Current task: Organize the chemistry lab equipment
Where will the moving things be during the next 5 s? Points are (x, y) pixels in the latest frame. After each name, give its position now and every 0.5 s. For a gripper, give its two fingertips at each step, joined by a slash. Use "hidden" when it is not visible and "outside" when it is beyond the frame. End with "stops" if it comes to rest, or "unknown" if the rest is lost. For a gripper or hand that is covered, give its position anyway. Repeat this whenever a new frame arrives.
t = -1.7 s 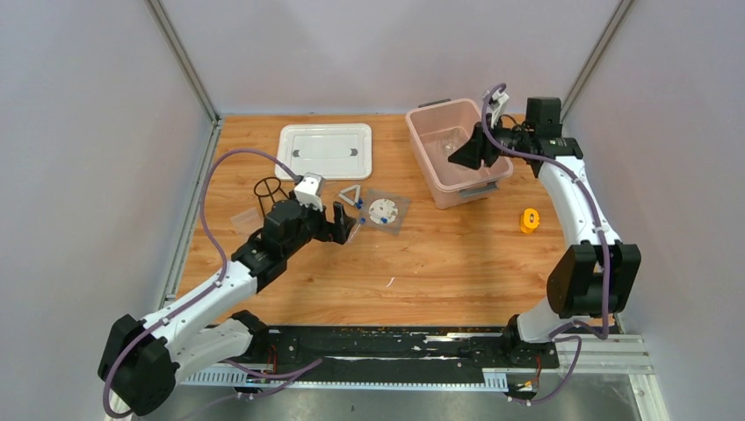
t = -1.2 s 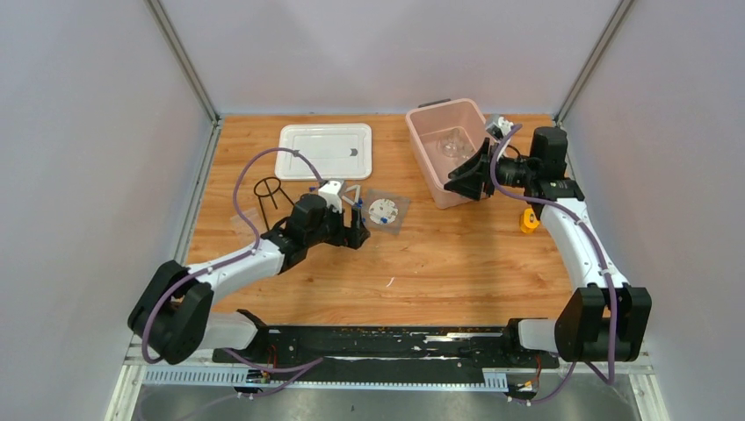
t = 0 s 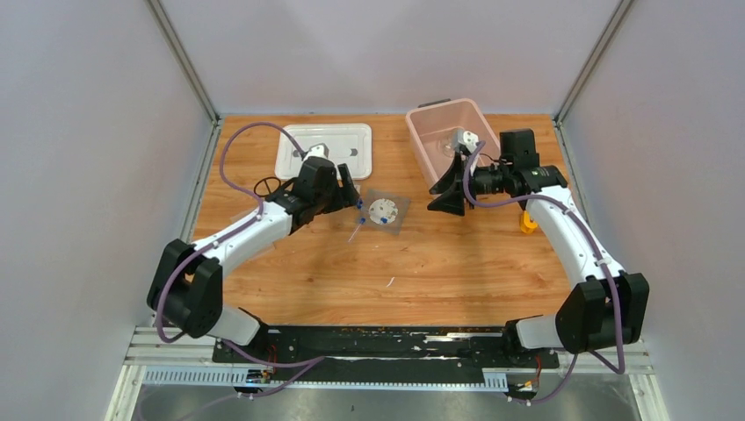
white clay triangle: (350, 195) (350, 195) (350, 195) (350, 195) (351, 195) (353, 195) (356, 195) (358, 196) (360, 198) (368, 201) (377, 205)
robot's left gripper: (334, 202)/(358, 195) (339, 197)/(350, 191) (343, 201)/(353, 195) (344, 201)/(352, 196) (343, 200)/(350, 196) (344, 200)/(350, 196) (347, 198)/(348, 197) (346, 196)/(348, 195) (350, 196)/(352, 196) (370, 201)/(371, 201) (378, 203)/(379, 204)
robot's right gripper: (427, 206)/(428, 192) (428, 204)/(430, 191) (428, 206)/(430, 193) (428, 206)/(430, 193) (428, 207)/(430, 194) (428, 207)/(430, 194) (428, 208)/(430, 195) (428, 208)/(430, 195) (426, 210)/(427, 196) (413, 210)/(412, 199) (390, 221)/(390, 214)

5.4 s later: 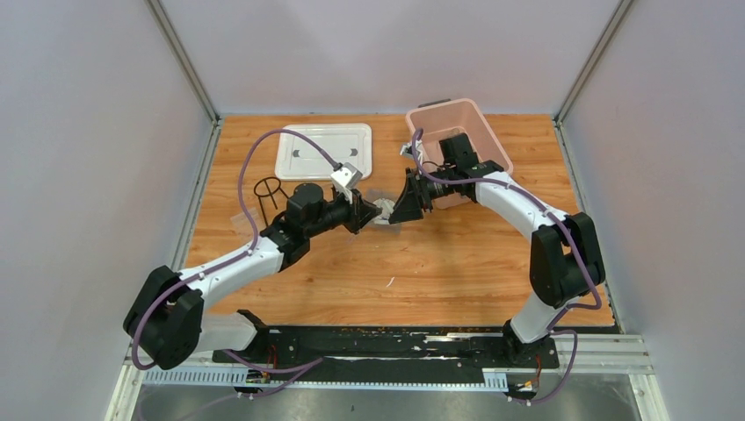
white clay triangle: (384, 208) (389, 205) (395, 202) (405, 195) (427, 158) (444, 128) (438, 132) (441, 138) (439, 153) stops
robot's left gripper: (379, 209)/(381, 210) (379, 210)/(380, 211) (358, 198)/(376, 212) (335, 199)/(362, 215) (324, 200)/(353, 215) (317, 201)/(346, 214) (315, 202)/(345, 215) (315, 203)/(344, 216) (314, 203)/(344, 216) (309, 203)/(340, 213) (293, 197)/(324, 199)
robot's right gripper: (389, 220)/(389, 215) (389, 217)/(389, 216) (391, 217)/(391, 216) (408, 201)/(408, 200) (449, 149)/(450, 148) (445, 136)/(446, 135) (438, 138)/(439, 138) (441, 136)/(445, 135) (443, 135)/(450, 131) (446, 127)/(452, 123) (439, 163)/(443, 158)

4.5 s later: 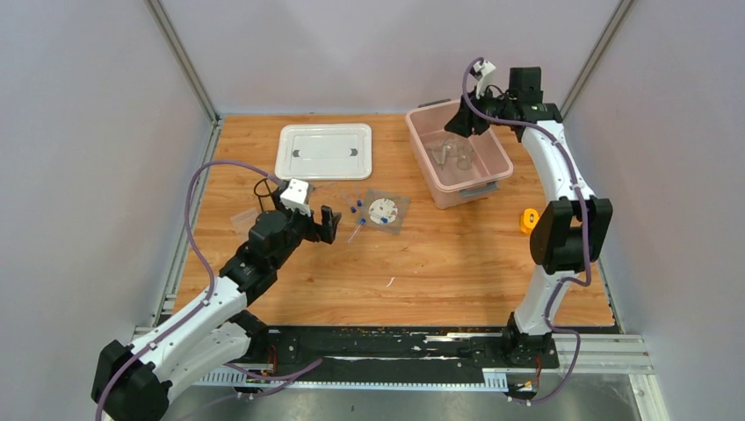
black wire tripod stand: (272, 201) (272, 201) hidden hidden (272, 201) (272, 201) (273, 201) (275, 199) (285, 191) (306, 178) (353, 166)
robot's left gripper: (308, 203)/(339, 213) (292, 196)/(324, 198) (275, 195)/(305, 189) (259, 197)/(289, 183) (261, 201)/(289, 187) (261, 202)/(287, 189) (261, 202)/(285, 189) (269, 198)/(280, 193) (277, 192)/(277, 192) (298, 181)/(298, 181) (342, 169)/(342, 169)
robot's right gripper: (445, 128)/(452, 123) (439, 167)/(443, 162) (438, 175)/(440, 169) (437, 176)/(439, 170) (437, 176)/(439, 170) (436, 177)/(438, 170) (436, 177)/(438, 171) (436, 177)/(438, 171) (436, 177)/(438, 171) (429, 182)/(431, 174) (409, 194)/(411, 184)

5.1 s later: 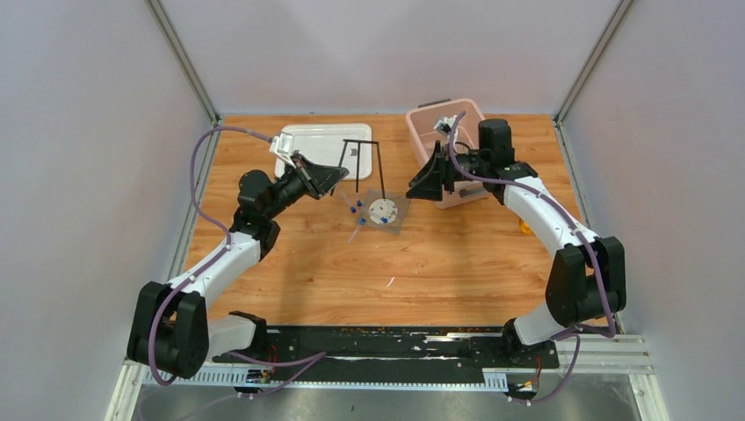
black wire tripod stand: (360, 164) (370, 167) (377, 169) (381, 171) (389, 160) (436, 121) (445, 105) (450, 114) (452, 121) (457, 125) (456, 139)
robot's left gripper: (346, 169)/(346, 169) (358, 173)/(358, 173) (363, 178)/(363, 178) (364, 177)/(368, 180) (332, 178)/(354, 189) (315, 193)/(341, 201) (311, 195)/(338, 203) stops
robot's right gripper: (406, 194)/(408, 185) (392, 200)/(391, 195) (390, 201)/(389, 198) (391, 198)/(391, 198) (402, 189)/(402, 188) (447, 151)/(448, 150) (454, 134)/(455, 134) (457, 138)/(458, 137) (459, 141)/(460, 141) (466, 143)/(467, 143) (464, 149)/(466, 149)

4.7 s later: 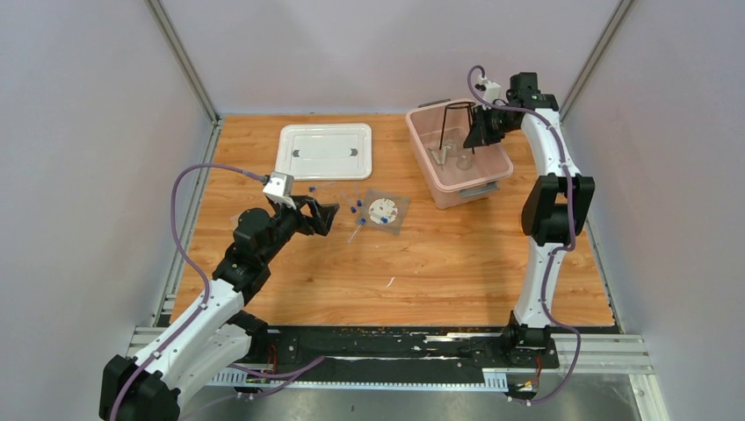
black wire tripod stand: (459, 127) (454, 143) (451, 142) (447, 140) stops
robot's left gripper: (309, 197)/(337, 204) (309, 197)/(337, 204) (310, 197)/(337, 205) (319, 199)/(345, 207) (338, 209)/(360, 213) (337, 223)/(359, 224) (329, 224)/(351, 226) stops
robot's right gripper: (466, 146)/(467, 146) (462, 151)/(463, 151) (459, 142)/(466, 141) (457, 142)/(466, 139) (444, 168)/(447, 160) (403, 201)/(405, 186) (386, 199)/(392, 185) (390, 204)/(398, 192) (392, 204)/(400, 194) (393, 205)/(399, 197) (394, 201)/(395, 200)

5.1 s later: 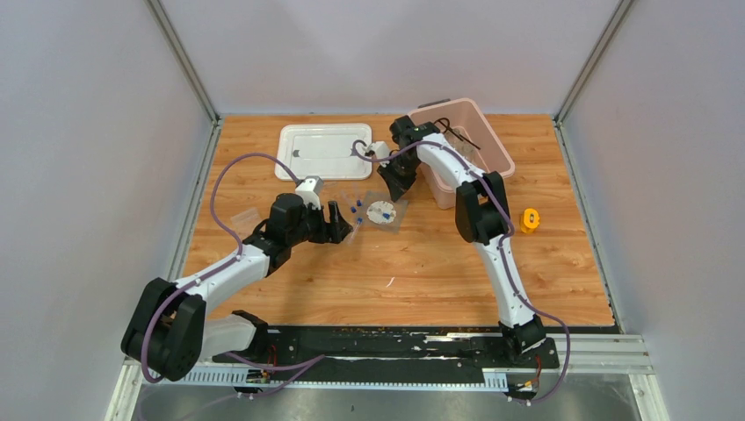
wire gauze square with white centre: (381, 212) (380, 204) (383, 197) (386, 187) (386, 181) (385, 174) (399, 153) (452, 128) (457, 146) (458, 155) (458, 155)
blue-capped test tube: (377, 212) (373, 209) (362, 214) (365, 212) (362, 213) (358, 213) stops
robot's left gripper: (329, 226)/(351, 228) (330, 228)/(352, 230) (330, 235)/(352, 236) (330, 238)/(352, 239) (330, 238)/(352, 239) (326, 233)/(349, 234) (314, 221)/(339, 223) (305, 224)/(333, 225) (304, 224)/(333, 225) (301, 222)/(330, 223) (299, 220)/(328, 221)
robot's right gripper: (395, 200)/(395, 200) (395, 191)/(395, 191) (397, 184)/(397, 184) (398, 176)/(398, 175) (399, 172)/(399, 171) (399, 162)/(399, 161) (410, 147)/(410, 147) (470, 125)/(471, 124) (471, 145)/(471, 145) (473, 157)/(476, 155) (475, 156)/(481, 152)

